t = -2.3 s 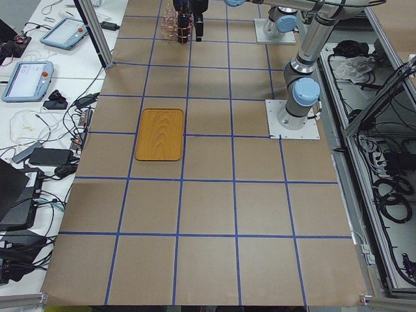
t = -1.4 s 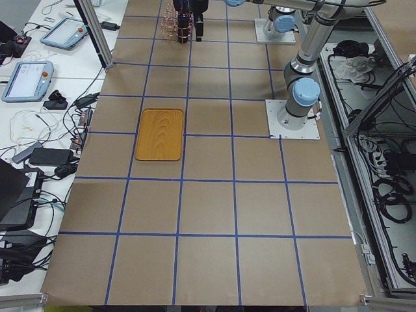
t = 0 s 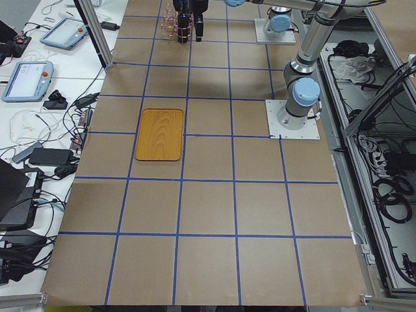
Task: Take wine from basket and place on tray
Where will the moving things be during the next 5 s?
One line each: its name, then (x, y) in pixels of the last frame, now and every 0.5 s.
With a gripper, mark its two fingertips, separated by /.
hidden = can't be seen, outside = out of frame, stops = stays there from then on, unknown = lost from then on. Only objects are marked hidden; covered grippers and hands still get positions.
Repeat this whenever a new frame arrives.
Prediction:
dark wine bottle: (184, 20) (184, 20) (184, 20) (184, 20) (183, 14) (183, 5) (183, 3) (194, 14) (198, 25) (197, 38) (195, 51)
right gripper: outside (183, 4)/(183, 1) (183, 5)/(183, 3) (183, 6)/(183, 4) outside outside outside outside outside outside (194, 36)/(194, 33)

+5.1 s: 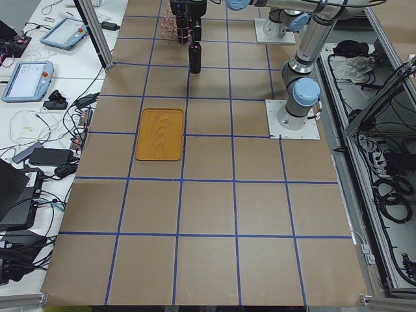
dark wine bottle: (195, 55) (195, 55) (195, 55) (195, 55) (195, 55) (195, 55) (195, 55) (195, 55) (189, 61) (178, 72) (169, 84)
left gripper: (197, 42)/(197, 38) (197, 42)/(197, 38) (196, 42)/(196, 38) (196, 41)/(196, 38) (197, 40)/(197, 36) (197, 38)/(197, 35) (197, 38)/(197, 35) (195, 39)/(195, 36) (188, 45)/(188, 42) (177, 56)/(177, 53) (167, 69)/(167, 66)
right gripper: (194, 36)/(194, 33) (194, 28)/(194, 25) (194, 21)/(194, 18) (194, 14)/(194, 11) outside outside outside outside outside outside outside

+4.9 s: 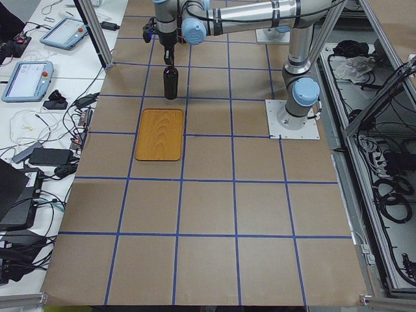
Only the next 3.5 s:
dark wine bottle: (170, 79) (165, 96) (160, 113) (158, 120) stops
left gripper: (169, 64)/(169, 60) (164, 82)/(164, 78) (158, 100)/(158, 96) (157, 104)/(157, 100) (159, 103)/(159, 98) (171, 75)/(171, 70) (182, 46)/(182, 42) (190, 40)/(190, 36)

